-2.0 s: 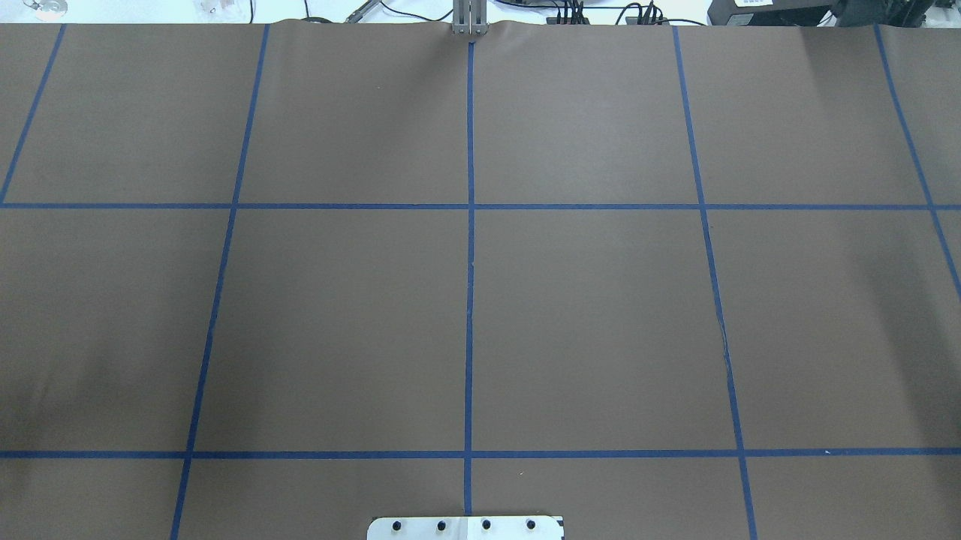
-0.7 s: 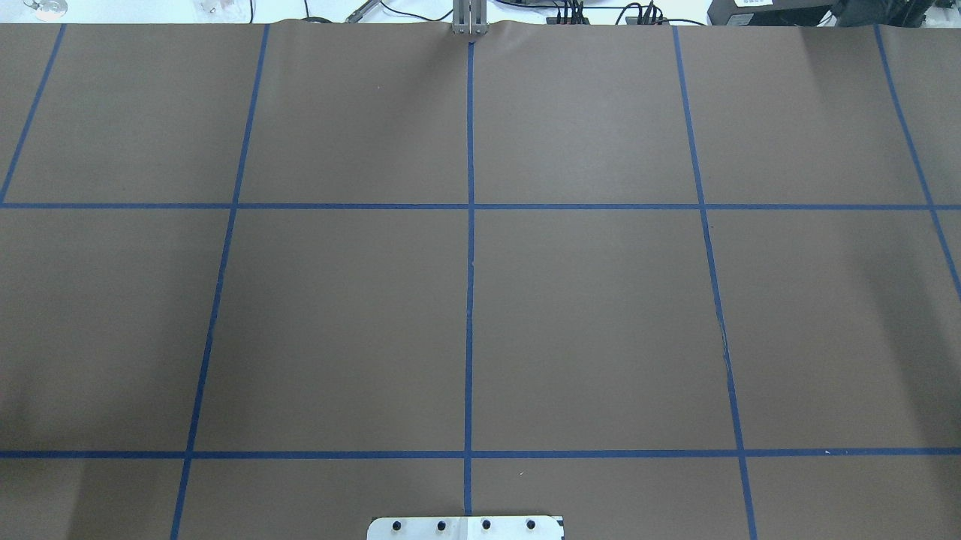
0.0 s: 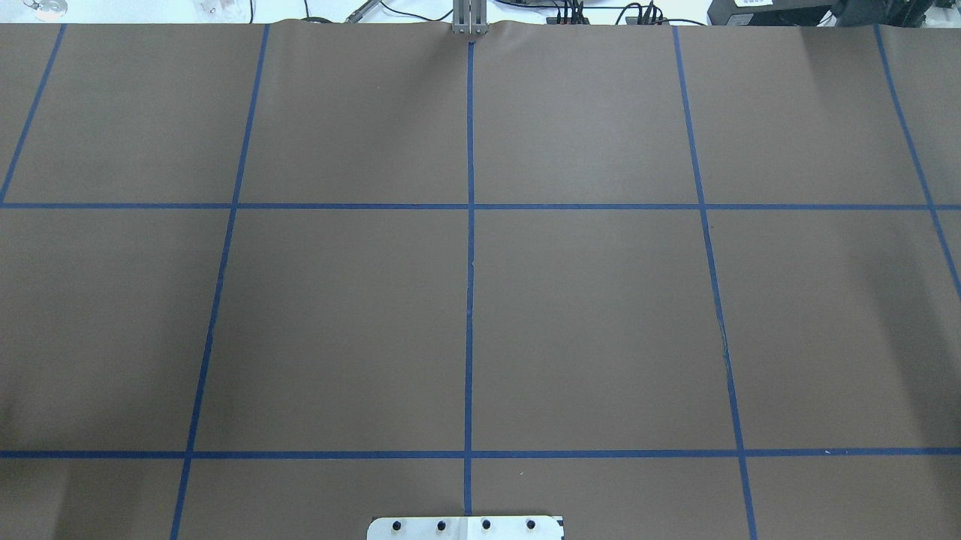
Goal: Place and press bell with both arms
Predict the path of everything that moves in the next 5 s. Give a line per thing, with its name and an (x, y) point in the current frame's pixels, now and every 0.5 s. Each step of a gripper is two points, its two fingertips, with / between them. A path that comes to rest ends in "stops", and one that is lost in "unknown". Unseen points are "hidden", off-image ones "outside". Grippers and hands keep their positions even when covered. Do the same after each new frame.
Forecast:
robot's left gripper: outside outside outside outside outside outside outside outside outside (40, 199)/(91, 180) (186, 120)/(230, 113)

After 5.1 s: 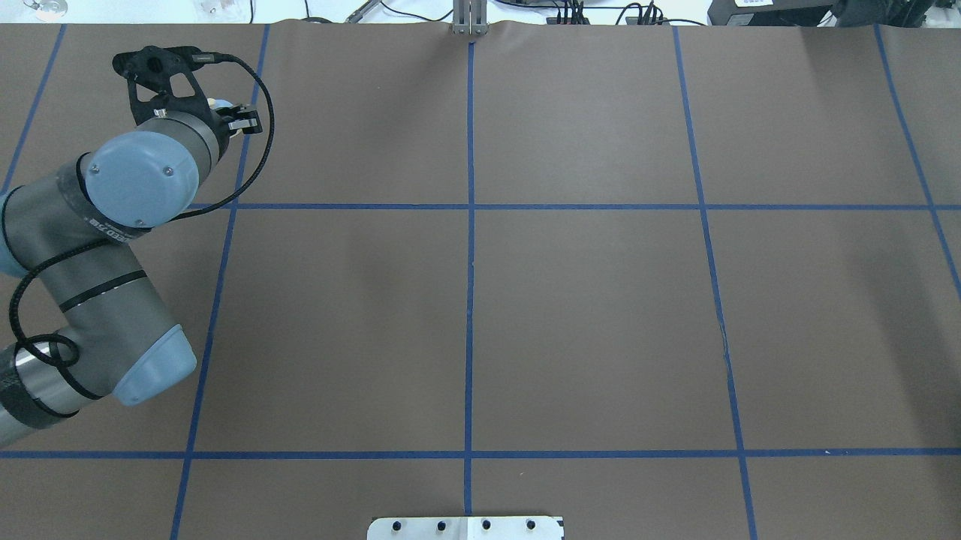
light blue call bell: (219, 118) (319, 141) (418, 164) (486, 196) (489, 204) (484, 205) (480, 200) hidden hidden (473, 214) (473, 214)
robot's left gripper: (198, 114)/(241, 110) (305, 109)/(342, 112) (405, 153)/(441, 162) (473, 184)/(509, 194) (472, 191)/(506, 201) (470, 190)/(504, 200) (466, 184)/(500, 193) (461, 184)/(497, 193) (458, 178)/(509, 191) (436, 120)/(487, 133) (354, 83)/(405, 95)
robot's right gripper: outside outside outside outside outside outside outside outside outside outside (870, 130)/(929, 134)

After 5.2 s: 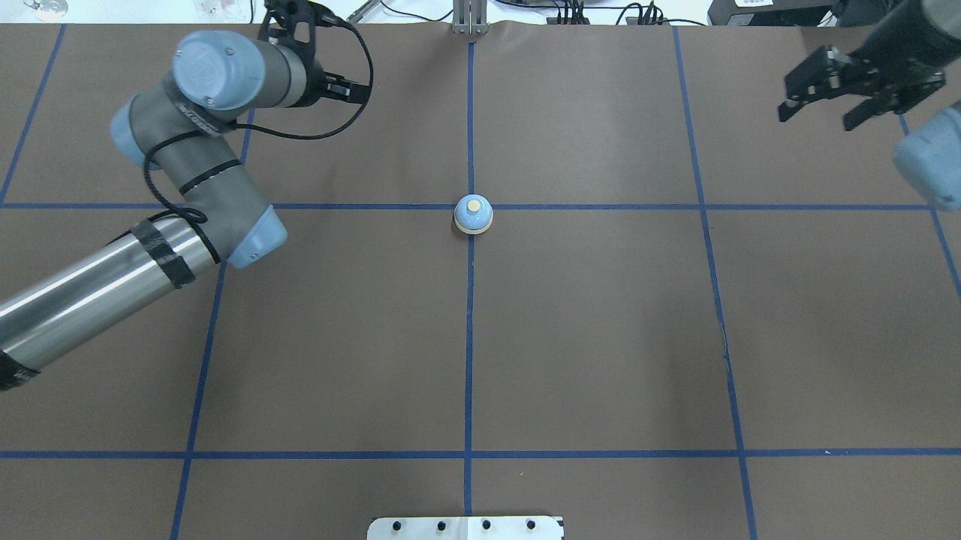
robot's left gripper: (309, 75)/(359, 91) (195, 81)/(246, 101) (90, 103)/(141, 126) (65, 113)/(116, 138) (62, 115)/(114, 140) (63, 116)/(114, 140) (62, 116)/(114, 141) (62, 117)/(113, 141) (62, 117)/(113, 141) (61, 117)/(113, 141) (51, 113)/(103, 138)
robot's right gripper: (779, 118)/(842, 127) (627, 151)/(658, 158) (544, 165)/(544, 165) (487, 168)/(487, 168) (475, 183)/(475, 183) (477, 193)/(477, 193) (479, 200)/(479, 200) (480, 203)/(480, 203) (480, 206)/(480, 206) (476, 192)/(476, 192) (507, 166)/(518, 168)

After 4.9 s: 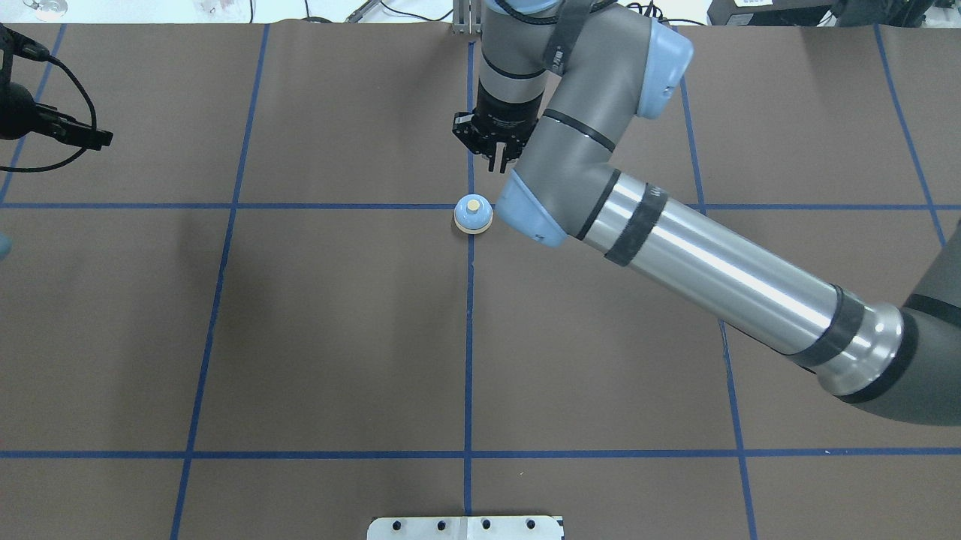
robot's left gripper: (55, 114)/(107, 139) outside/(40, 135) outside outside outside outside outside outside stops
robot's right gripper: (497, 168)/(502, 168) (624, 160)/(675, 160) (830, 167)/(890, 149) outside outside outside outside stops

